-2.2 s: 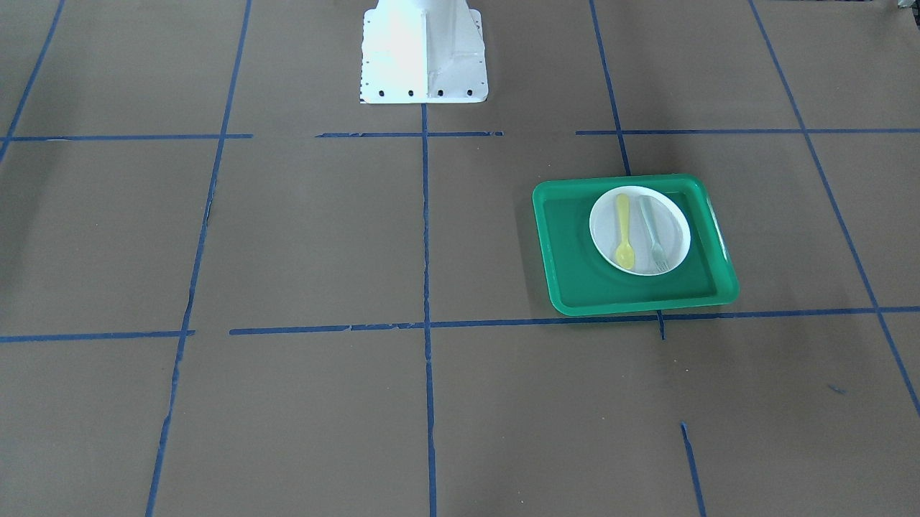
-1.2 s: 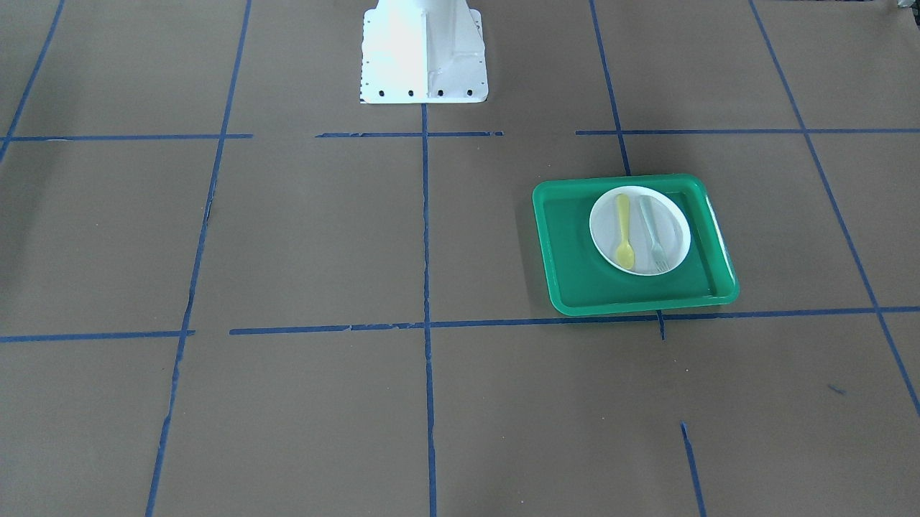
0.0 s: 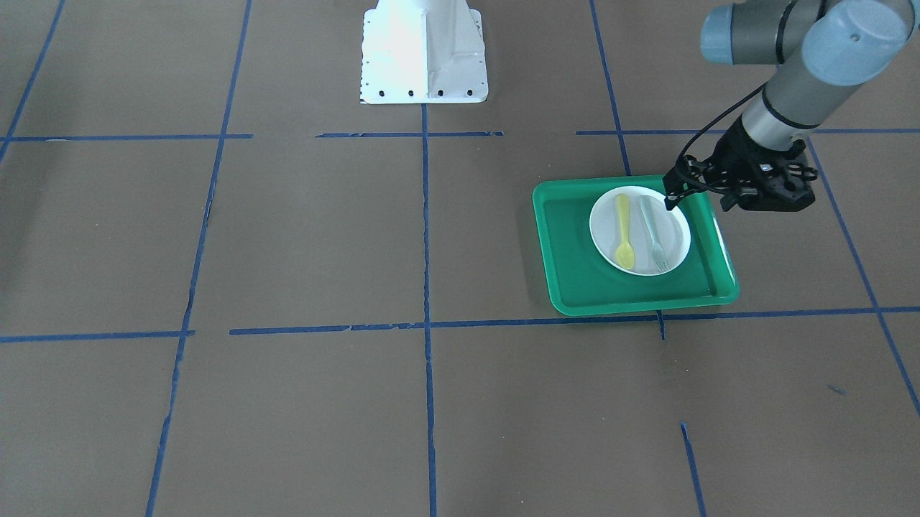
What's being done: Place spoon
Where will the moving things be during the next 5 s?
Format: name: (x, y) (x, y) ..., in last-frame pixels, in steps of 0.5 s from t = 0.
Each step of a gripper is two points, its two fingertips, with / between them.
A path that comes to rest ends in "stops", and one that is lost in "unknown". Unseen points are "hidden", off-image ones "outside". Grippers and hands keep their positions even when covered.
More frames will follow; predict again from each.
yellow plastic spoon: (624, 233) (624, 233) (624, 233) (624, 233) (624, 233) (624, 234) (629, 230) (640, 221) (651, 212) (625, 216) (585, 226)
black robot gripper: (670, 204)/(710, 203) (631, 225)/(669, 223) (613, 233)/(648, 231) (608, 234)/(642, 231) (608, 232)/(637, 230) (614, 231)/(631, 229) (623, 226)/(634, 224) (634, 217)/(645, 215) (645, 208)/(656, 207) (618, 213)/(630, 211) (577, 223)/(589, 221)

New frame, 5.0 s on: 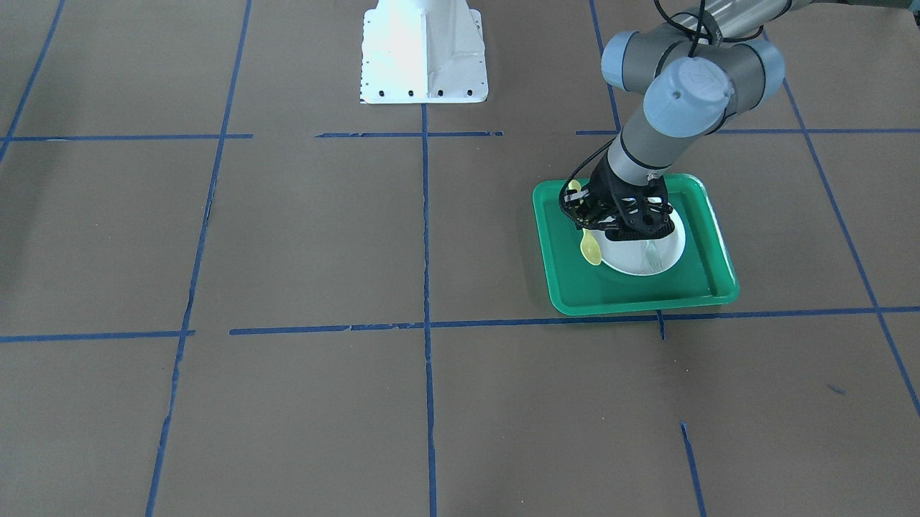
yellow plastic spoon: (585, 225) (576, 231) (568, 236) stops
black robot gripper: (578, 223)/(589, 221) (570, 227)/(581, 226) (562, 231)/(574, 230) (562, 231)/(574, 230) (558, 232)/(578, 230) (554, 232)/(583, 231) (552, 233)/(585, 231) outside outside outside outside

